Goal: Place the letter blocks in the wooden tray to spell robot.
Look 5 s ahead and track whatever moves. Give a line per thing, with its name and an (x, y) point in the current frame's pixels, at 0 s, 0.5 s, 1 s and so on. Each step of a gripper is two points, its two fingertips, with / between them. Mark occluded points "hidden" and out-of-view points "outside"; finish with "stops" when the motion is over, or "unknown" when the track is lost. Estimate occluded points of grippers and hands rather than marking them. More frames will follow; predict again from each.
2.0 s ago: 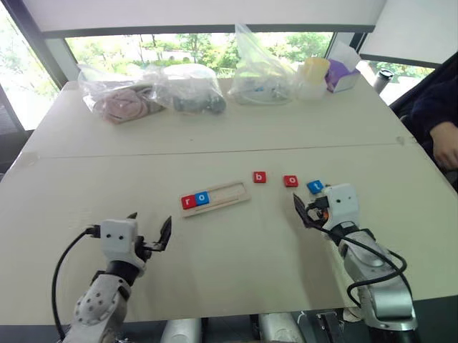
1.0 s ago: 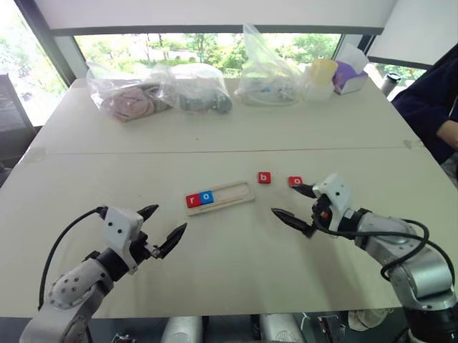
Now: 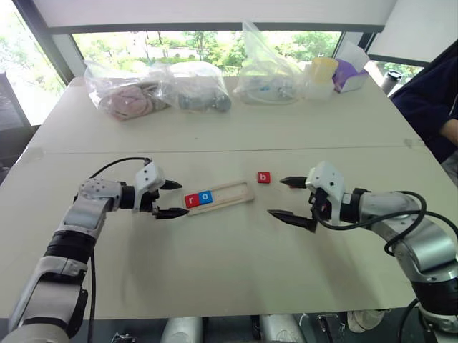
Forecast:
wooden tray: (219, 198) (219, 198) (219, 199) (220, 203) (220, 206) (228, 221) (234, 232) (234, 237) (228, 238) stops
red letter r block: (192, 200) (192, 200) (193, 202) (193, 205) (194, 209) (201, 222) (205, 232) (205, 237) (198, 239) stops
blue letter o block: (206, 197) (206, 197) (206, 199) (207, 202) (208, 206) (216, 220) (221, 231) (221, 235) (214, 237) stops
red letter b block: (264, 177) (264, 177) (264, 177) (264, 178) (264, 178) (264, 179) (264, 179) (262, 178) (253, 178) stops
red letter o block: (296, 182) (296, 182) (295, 182) (295, 183) (295, 183) (295, 184) hidden hidden (284, 181) stops
left gripper: (182, 186)/(189, 212) (190, 189)/(196, 214) (193, 192)/(199, 218) (193, 196)/(199, 222) (193, 200)/(198, 226) (201, 212)/(204, 239) (207, 221)/(206, 250) (206, 225)/(204, 261) (184, 228)/(188, 262) (161, 224)/(173, 252) (164, 212)/(177, 239)
right gripper: (280, 181)/(268, 211) (282, 179)/(268, 208) (282, 178)/(268, 207) (281, 176)/(267, 206) (281, 174)/(267, 204) (277, 172)/(264, 202) (270, 172)/(260, 202) (268, 170)/(258, 198) (270, 161)/(258, 184) (275, 156)/(254, 173) (270, 163)/(248, 176)

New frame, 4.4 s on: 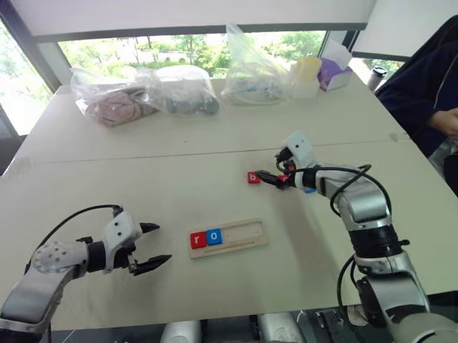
wooden tray: (228, 238) (229, 238) (230, 237) (231, 237) (231, 237) (231, 237) (233, 237) (234, 237) stops
red letter b block: (253, 178) (255, 177) (256, 177) (258, 174) (294, 195) (311, 213) (314, 220) (314, 220) (316, 222) (305, 221) (297, 223)
red letter o block: (284, 181) (286, 181) (288, 180) (288, 179) (288, 180) (289, 180) (291, 181) (291, 181) (294, 182) stops
blue letter t block: (309, 187) (311, 187) (312, 186) (313, 186) (313, 186) (313, 186) (316, 186) (316, 186) (319, 188) hidden (319, 188)
left gripper: (160, 227)/(172, 255) (163, 214)/(176, 242) (166, 202)/(181, 228) (167, 193)/(185, 219) (180, 192)/(195, 220) (192, 190)/(207, 221) (195, 194)/(208, 225) (189, 197)/(203, 229) (185, 200)/(200, 232) (185, 198)/(201, 229) (184, 196)/(201, 227)
right gripper: (276, 155)/(255, 172) (271, 161)/(249, 175) (266, 168)/(243, 178) (260, 170)/(253, 179) (298, 190)/(289, 199) (318, 204)/(299, 217) (317, 196)/(299, 220) (309, 206)/(309, 238) (307, 215)/(310, 234) (295, 214)/(297, 230) (285, 209)/(290, 235)

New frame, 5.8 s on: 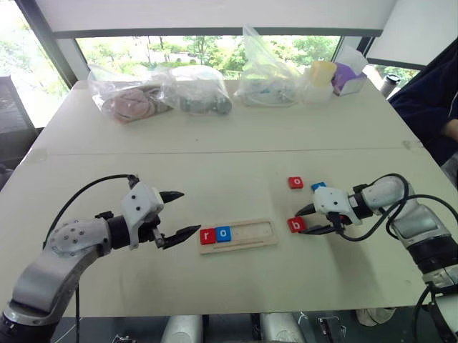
red letter b block: (296, 225) (286, 223) (259, 226) (244, 229) (241, 230) stops
left gripper: (185, 194)/(201, 225) (184, 195)/(201, 226) (187, 201)/(203, 234) (191, 208)/(207, 242) (192, 209)/(208, 244) (192, 209)/(208, 244) (192, 208)/(208, 243) (192, 206)/(208, 241) (192, 206)/(208, 240) (194, 204)/(209, 238) (197, 201)/(211, 236)
right gripper: (295, 215)/(299, 232) (286, 214)/(290, 231) (260, 217)/(263, 234) (245, 221)/(247, 238) (242, 222)/(244, 238) (240, 215)/(243, 238) (238, 204)/(243, 237) (237, 207)/(240, 240) (232, 207)/(235, 240) (246, 193)/(242, 222) (289, 161)/(266, 179)

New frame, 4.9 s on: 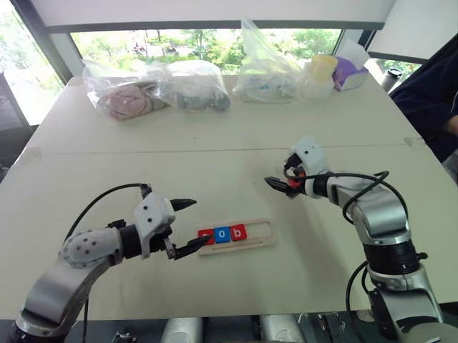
red letter o block: (295, 182) (295, 182) (294, 182) (298, 191) (307, 216) (308, 222) (309, 222) (306, 221) (284, 222) (261, 229) (257, 230)
left gripper: (197, 202)/(211, 236) (199, 200)/(213, 234) (201, 199)/(214, 234) (203, 199)/(217, 233) (207, 199)/(220, 233) (208, 200)/(220, 235) (210, 201)/(220, 238) (208, 200)/(218, 237) stops
right gripper: (288, 160)/(265, 179) (298, 167)/(273, 178) (300, 173)/(284, 182) (302, 186)/(292, 196) (311, 210)/(300, 220) (317, 211)/(302, 233) (311, 211)/(309, 242) (303, 210)/(304, 233) (282, 214)/(284, 231) (258, 221)/(261, 238) (253, 219)/(257, 241)

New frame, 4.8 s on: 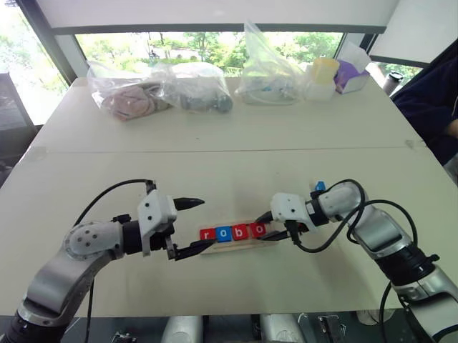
blue letter t block: (319, 189) (319, 189) hidden hidden (328, 192) (326, 192) (326, 191) (327, 197) (319, 222) (318, 228) (318, 229)
left gripper: (205, 202)/(217, 239) (205, 202)/(218, 239) (206, 201)/(218, 238) (209, 197)/(222, 234) (209, 196)/(222, 233) (213, 195)/(224, 231) (218, 193)/(228, 230) (217, 194)/(228, 230) (219, 193)/(229, 229) (216, 195)/(227, 232) (210, 198)/(222, 235)
right gripper: (255, 221)/(258, 238) (250, 215)/(255, 245) (266, 185)/(263, 216) (300, 181)/(289, 205) (326, 181)/(310, 202) (331, 183)/(312, 200) (331, 185)/(315, 194) (331, 191)/(320, 201) (325, 214)/(304, 224) (326, 207)/(319, 235) (318, 210)/(321, 241)

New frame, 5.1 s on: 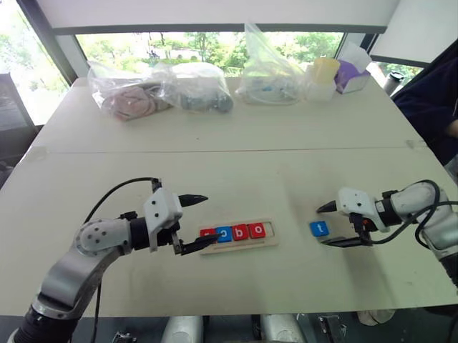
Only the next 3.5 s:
blue letter t block: (318, 229) (299, 218) (276, 227) (270, 230) (266, 230) stops
right gripper: (316, 212)/(320, 242) (298, 210)/(300, 227) (275, 218)/(278, 235) (269, 221)/(272, 238) (265, 222)/(268, 239) (263, 222)/(267, 239) (259, 214)/(266, 246) (265, 200)/(269, 233)

